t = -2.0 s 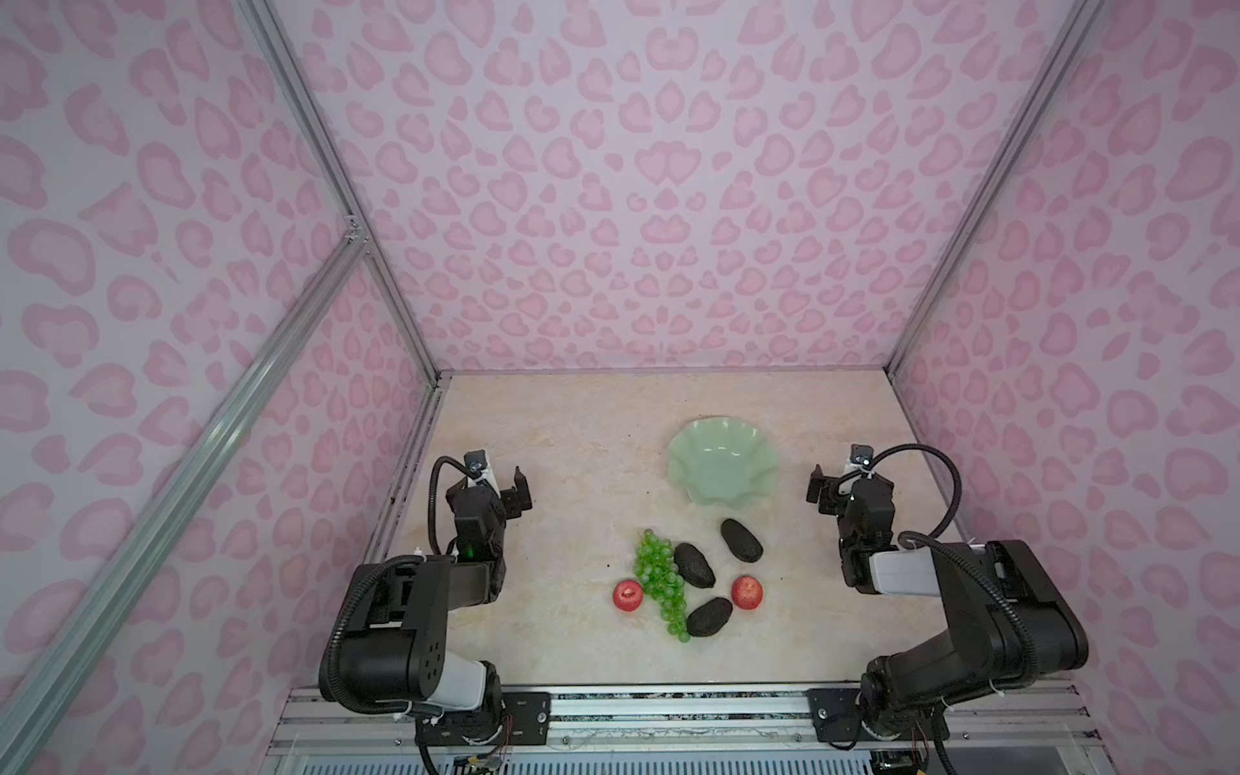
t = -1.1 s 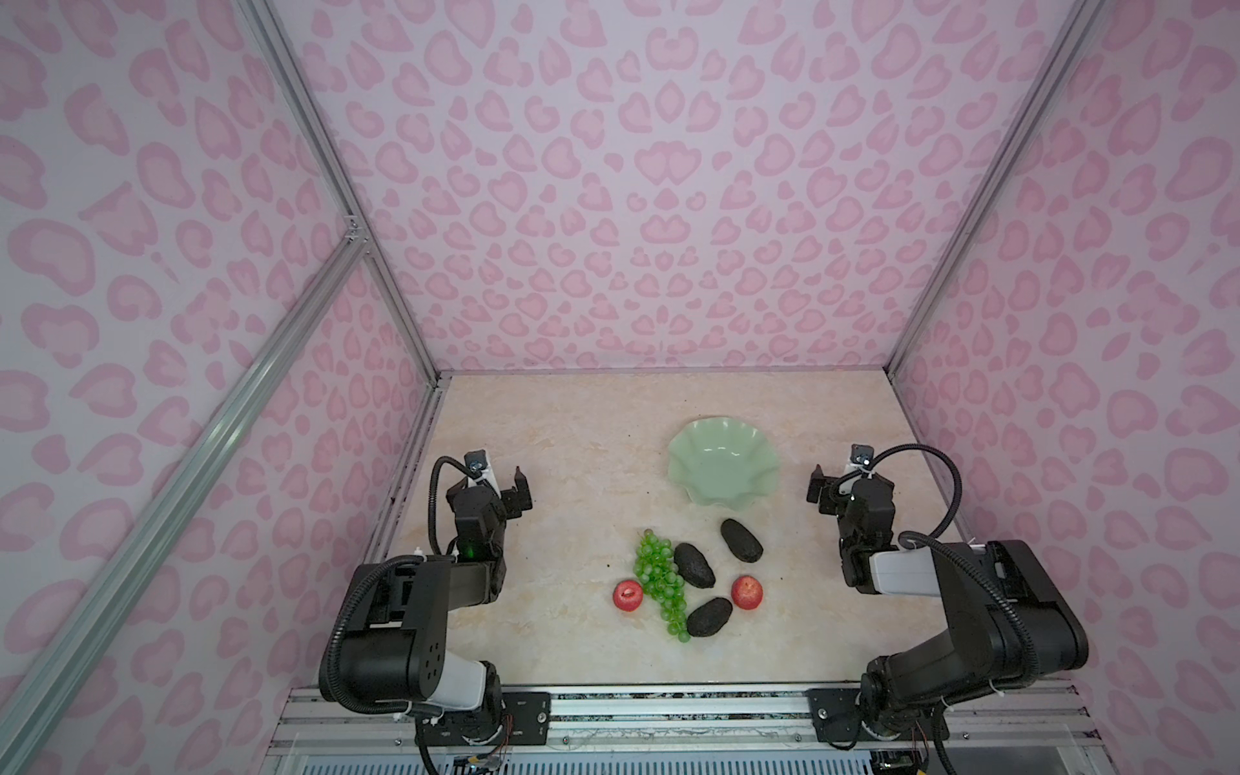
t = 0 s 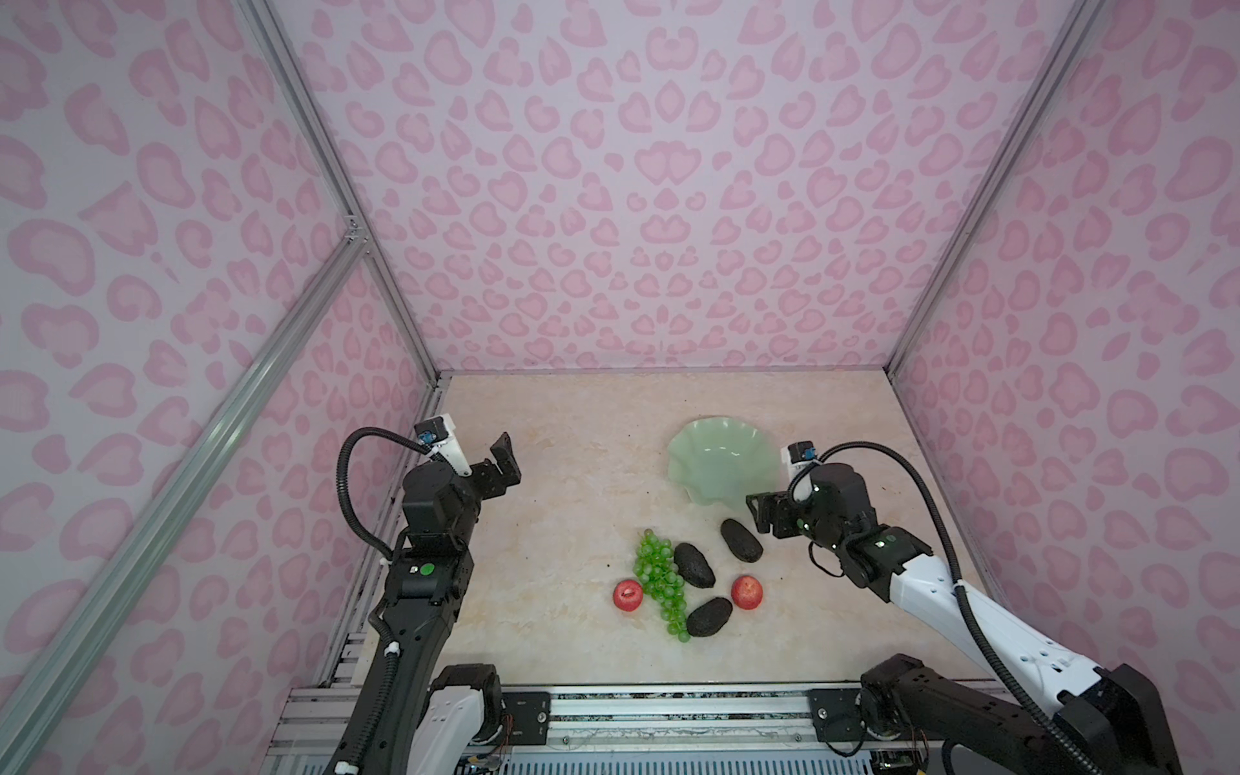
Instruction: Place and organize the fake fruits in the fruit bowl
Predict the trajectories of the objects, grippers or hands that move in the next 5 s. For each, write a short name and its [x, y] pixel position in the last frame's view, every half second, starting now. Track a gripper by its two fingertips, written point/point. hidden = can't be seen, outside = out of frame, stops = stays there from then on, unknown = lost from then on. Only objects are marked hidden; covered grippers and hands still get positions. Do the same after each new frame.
dark avocado: [740, 539] [740, 539] [740, 540] [742, 494] [711, 458] [705, 459] [706, 461] [707, 461] hidden hidden hidden
red apple: [628, 595] [628, 595] [628, 595] [628, 595] [628, 595] [628, 595] [628, 595] [629, 595] [652, 567] [688, 522] [725, 476]
robot's left gripper: [454, 450]/[507, 437] [464, 464]/[515, 451] [479, 476]/[527, 466] [497, 492]/[540, 483] [540, 524]/[577, 517] [568, 560]/[606, 558] [588, 574]/[628, 576] [599, 584]/[637, 588] [607, 592]/[637, 594] [624, 557]/[644, 560] [717, 468]/[736, 474]
robot's right gripper: [747, 499]/[787, 493] [725, 539]/[760, 532] [728, 552]/[748, 547] [738, 511]/[759, 507] [702, 459]/[721, 455] [694, 471]/[719, 466] [707, 440]/[751, 437] [730, 461]/[775, 460] [737, 463]/[782, 463] [746, 468]/[792, 469] [777, 496]/[823, 501]

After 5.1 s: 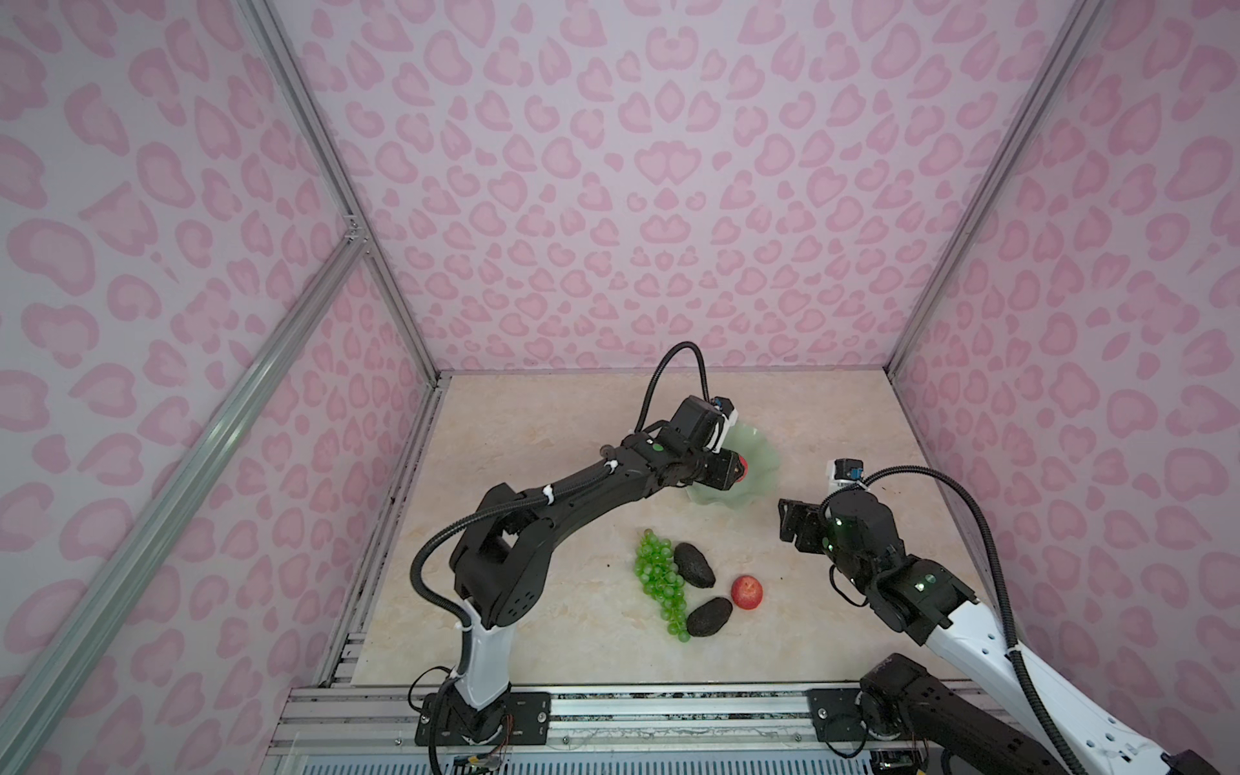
red apple: [746, 591] [746, 591] [746, 591] [746, 591] hidden hidden hidden hidden [713, 482] stops
robot's left gripper: [725, 465]/[744, 471] [728, 469]/[746, 473] [724, 464]/[751, 471] [704, 474]/[730, 484] [703, 403]/[736, 414] [658, 420]/[693, 432] [624, 502]/[657, 509] [621, 519]/[653, 527] [611, 514]/[645, 524] [597, 509]/[638, 521] [591, 510]/[636, 522]
robot's right gripper: [780, 503]/[826, 509] [786, 517]/[832, 523] [781, 526]/[824, 530] [736, 580]/[774, 575] [732, 587]/[760, 585] [745, 558]/[761, 558] [747, 480]/[763, 480] [707, 470]/[732, 469] [695, 508]/[725, 501] [680, 566]/[710, 559] [698, 551]/[716, 547]

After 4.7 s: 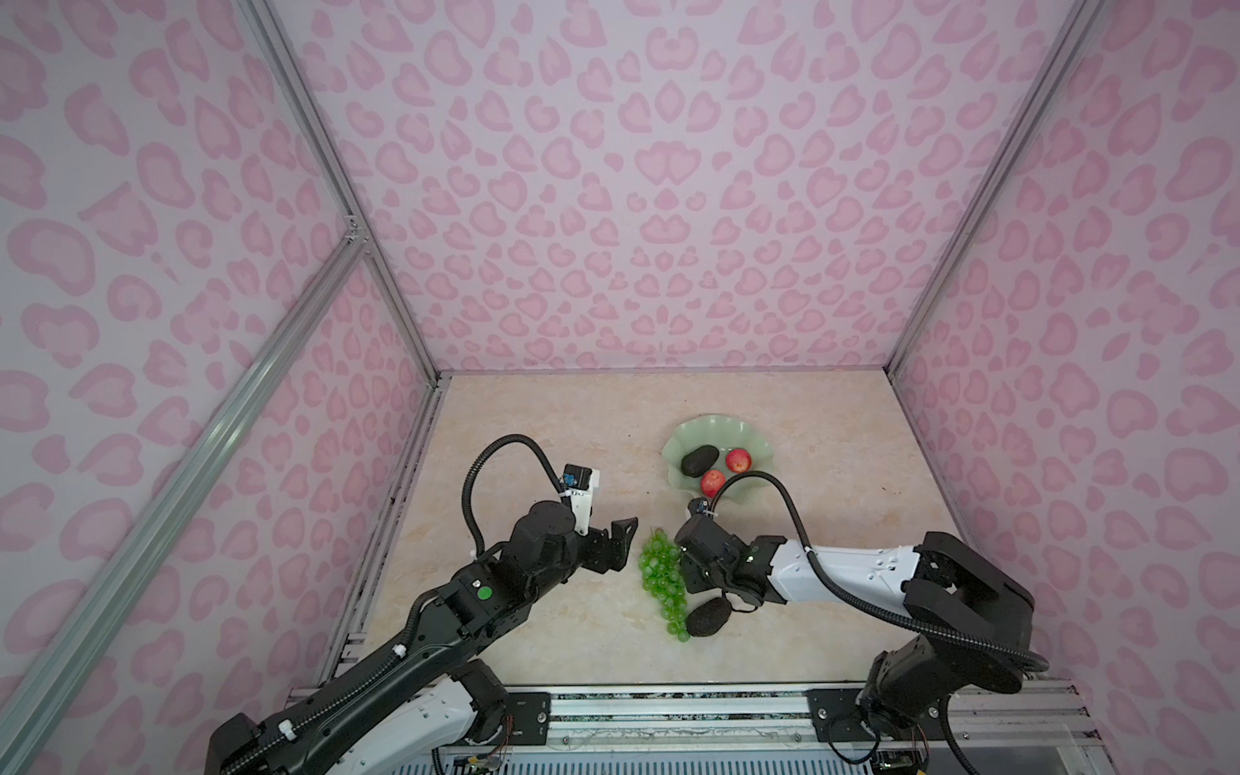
dark avocado: [694, 564] [727, 535] [750, 477] [729, 445] [724, 439] hidden hidden [732, 449] stops
robot's left gripper: [593, 510]/[636, 522] [592, 510]/[636, 522] [590, 508]/[635, 522] [587, 509]/[632, 522] [583, 510]/[629, 522] [582, 509]/[628, 522] [579, 507]/[625, 520] [574, 511]/[620, 525] stops
robot's right gripper: [684, 565]/[705, 560] [714, 524]/[735, 520] [740, 470]/[761, 469] [717, 431]/[735, 426] [711, 438]/[733, 427] [707, 437]/[736, 423] [694, 592]/[728, 575] [688, 622]/[727, 626] [700, 605]/[735, 619] [698, 600]/[715, 607] [731, 485]/[752, 489]

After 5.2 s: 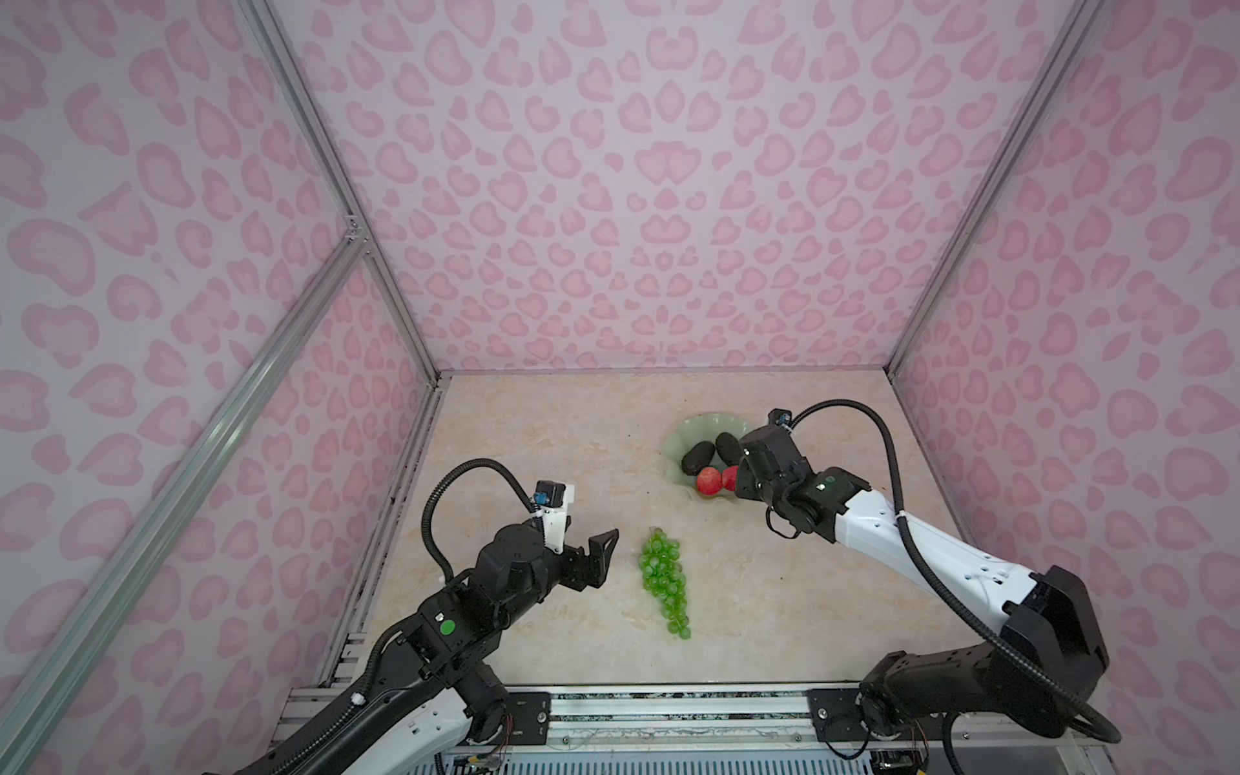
green grape bunch: [665, 579] [665, 579] [665, 579] [665, 579] [665, 579] [663, 573] [665, 579] [665, 579] [665, 579] [673, 560] [699, 508]
robot's right gripper: [742, 469]/[763, 472] [720, 465]/[738, 471] [710, 464]/[733, 475] [684, 487]/[724, 492] [645, 565]/[686, 557] [646, 558]/[664, 556] [663, 517]/[676, 517] [641, 549]/[687, 540] [641, 565]/[668, 561] [660, 548]/[670, 547] [700, 484]/[706, 484]

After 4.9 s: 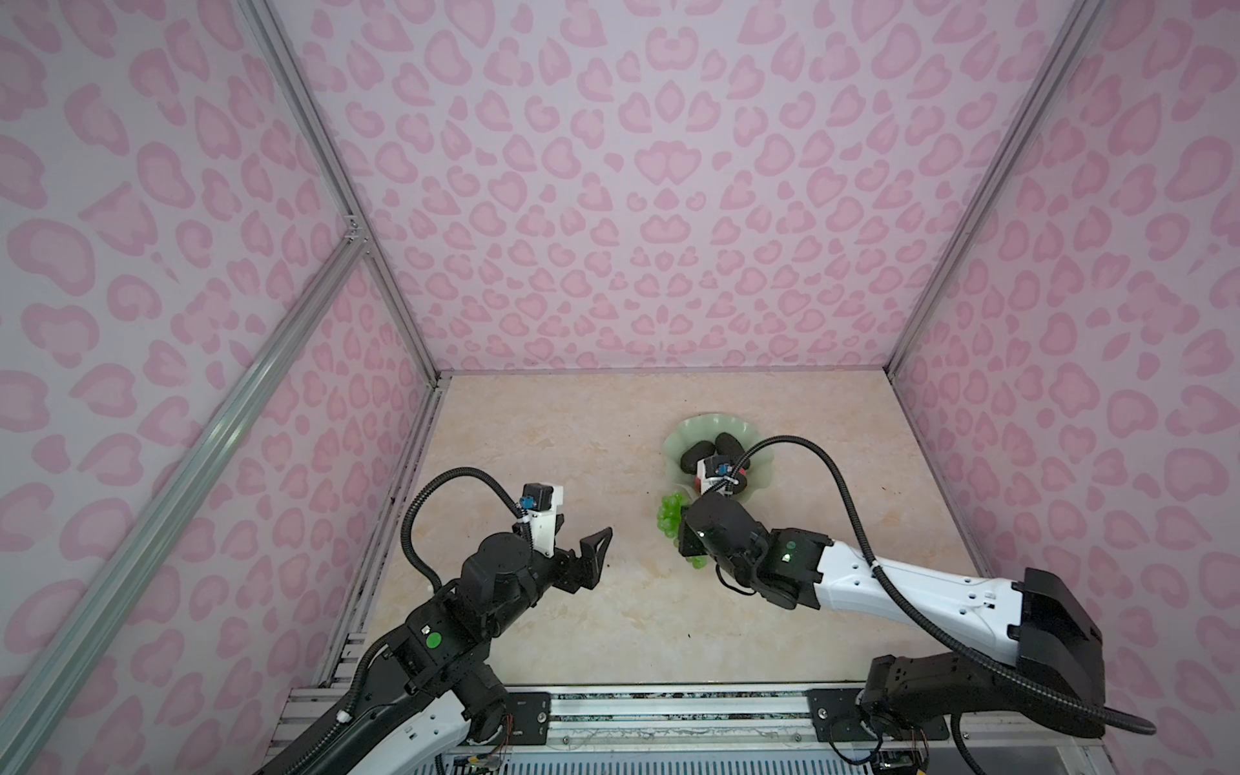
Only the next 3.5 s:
green grape bunch: [684, 525] [738, 460] [725, 449] stops
robot's left gripper: [565, 517]/[610, 531] [569, 516]/[615, 530] [575, 508]/[621, 522] [578, 502]/[625, 517] [573, 498]/[621, 513] [482, 493]/[534, 487] [470, 479]/[517, 470] [466, 481]/[515, 472]
robot's right gripper: [683, 509]/[688, 509] [744, 432]/[750, 432] [738, 420]/[743, 420] [701, 430]/[743, 427] [717, 416]/[763, 415] [812, 470]/[866, 476] [818, 482]/[870, 486] [810, 472]/[860, 474]

